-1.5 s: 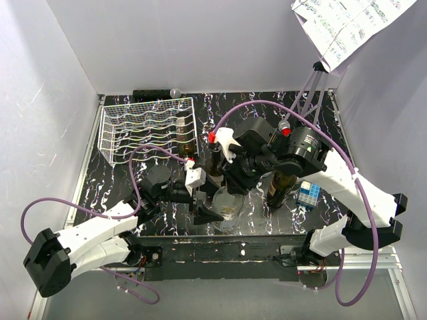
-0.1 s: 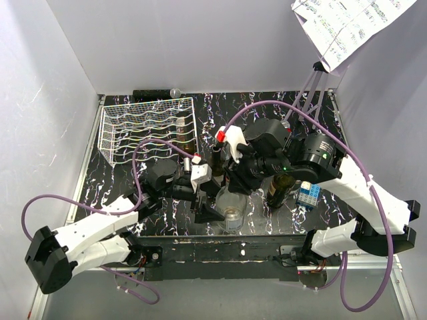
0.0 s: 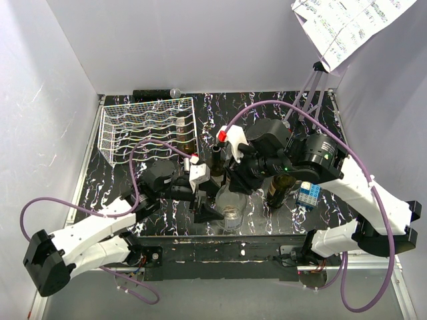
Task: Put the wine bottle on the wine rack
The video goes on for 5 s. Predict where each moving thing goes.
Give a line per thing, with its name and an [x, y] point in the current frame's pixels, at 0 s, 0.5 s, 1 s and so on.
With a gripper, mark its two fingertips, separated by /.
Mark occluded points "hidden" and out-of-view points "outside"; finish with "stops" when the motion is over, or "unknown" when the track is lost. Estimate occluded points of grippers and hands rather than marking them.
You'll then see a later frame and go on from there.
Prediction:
clear glass bottle: [231, 205] [219, 202] [206, 200] [198, 199] [201, 199] [203, 200] [203, 200] [203, 200] [201, 199] stops
robot's left gripper: [224, 193]/[224, 216] [197, 184]/[207, 207] [160, 171]/[181, 183] [133, 169]/[158, 171] [126, 169]/[151, 170] [125, 170]/[150, 171] [126, 171]/[150, 175] [127, 172]/[151, 176] [128, 173]/[152, 175] [130, 174]/[155, 175] [130, 176]/[155, 176]
robot's right gripper: [229, 189]/[234, 180] [222, 188]/[226, 179] [202, 185]/[207, 177] [190, 189]/[196, 181] [189, 194]/[206, 176] [191, 197]/[207, 180] [193, 200]/[208, 184] [196, 197]/[207, 184] [198, 196]/[206, 187] [195, 189]/[202, 182] [195, 189]/[202, 182]

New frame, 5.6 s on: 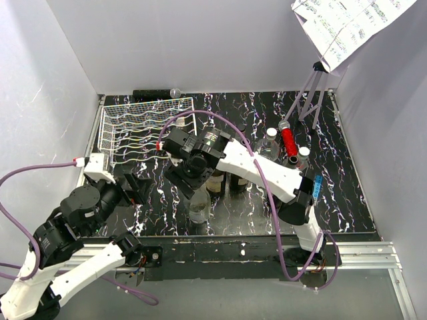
clear glass bottle: [198, 199] [198, 199] [198, 199] [198, 199] [198, 199] [198, 199] [198, 199] [196, 198] [190, 189] [180, 192] [175, 194]
robot's left gripper: [129, 177]/[153, 178] [148, 176]/[169, 186] [178, 171]/[198, 184] [188, 182]/[207, 195] [196, 186]/[209, 193] [191, 186]/[208, 197] [190, 189]/[201, 196] [191, 189]/[197, 194] [184, 178]/[191, 182] [177, 186]/[184, 189] [170, 185]/[177, 187]
robot's right gripper: [188, 198]/[202, 183] [190, 193]/[207, 175] [224, 171]/[246, 160] [247, 161]/[271, 155] [254, 162]/[277, 156] [255, 162]/[278, 157] [254, 161]/[277, 156] [252, 161]/[275, 156] [251, 158]/[273, 154] stops

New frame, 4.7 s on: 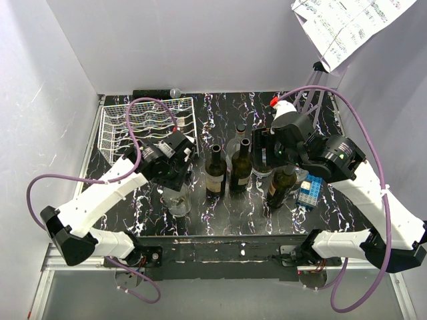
clear glass bottle: [176, 194] [175, 194] [174, 194] [175, 195] [177, 196] [177, 196] [177, 194] [177, 191] [175, 187] [170, 183] [171, 186]
robot's left gripper: [171, 185]/[178, 188] [169, 185]/[177, 188] [164, 180]/[187, 187] [171, 186]/[187, 191] [171, 189]/[181, 192] [171, 189]/[181, 191] [171, 187]/[180, 189] [171, 182]/[178, 184] [169, 175]/[176, 177] [161, 173]/[168, 173] [157, 177]/[164, 176]

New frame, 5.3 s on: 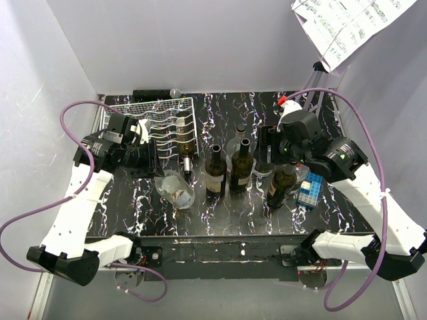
clear glass bottle: [171, 186] [171, 174] [173, 170] [173, 174] [175, 183] [173, 191] stops
robot's left gripper: [158, 175]/[165, 174] [157, 166]/[163, 164] [157, 158]/[163, 156] [158, 161]/[164, 159] [162, 171]/[169, 170] [166, 179]/[173, 181] [163, 181]/[176, 185] [167, 178]/[177, 181] [170, 180]/[178, 183] stops
robot's right gripper: [255, 154]/[276, 151] [255, 151]/[277, 148] [254, 150]/[276, 147] [253, 150]/[275, 147] [251, 152]/[273, 148] [240, 153]/[260, 146] [233, 151]/[252, 143] [234, 150]/[253, 143] [235, 151]/[254, 143] [238, 154]/[257, 146] [238, 154]/[256, 147]

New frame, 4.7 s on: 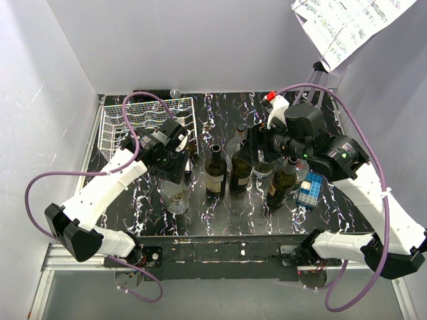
clear glass bottle: [173, 192] [173, 192] [174, 192] [175, 193] [181, 196] [185, 197] [184, 193] [182, 190] [180, 181] [178, 171] [176, 162]
robot's left gripper: [170, 180]/[180, 183] [170, 179]/[181, 182] [170, 183]/[178, 185] [172, 182]/[179, 184] [175, 182]/[182, 184] [172, 184]/[179, 184] [172, 178]/[178, 178] [167, 177]/[173, 176] [164, 173]/[170, 171] [162, 163]/[168, 161] [159, 151]/[165, 149]
robot's right gripper: [238, 154]/[257, 146] [237, 156]/[256, 148] [236, 157]/[255, 149] [231, 161]/[248, 150] [210, 181]/[219, 159] [208, 184]/[216, 162] [211, 180]/[221, 158] [213, 178]/[224, 156] [216, 178]/[227, 156] stops

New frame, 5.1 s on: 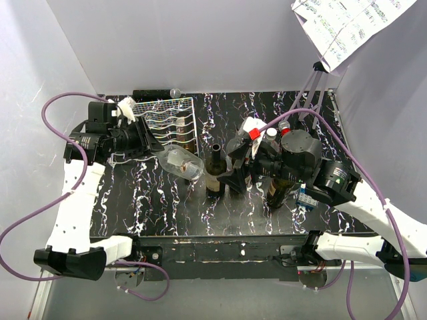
clear glass bottle: [175, 160] [169, 146] [164, 133] [160, 121] [148, 113] [128, 109] [110, 109] [104, 112] [107, 116] [108, 121] [109, 127]
robot's left gripper: [158, 150]/[164, 147] [152, 139]/[158, 136] [146, 125]/[151, 121] [143, 113]/[147, 109] [136, 102]/[141, 97] [117, 100]/[122, 95] [83, 104]/[87, 98] [79, 101]/[83, 95] [79, 99]/[82, 93] [82, 109]/[87, 105] [89, 124]/[93, 119]
robot's right gripper: [217, 176]/[229, 154] [219, 176]/[231, 153] [222, 175]/[234, 153] [224, 176]/[236, 153] [225, 176]/[237, 153] [225, 175]/[238, 152] [225, 175]/[237, 152] [225, 174]/[238, 152] [227, 165]/[242, 142] stops

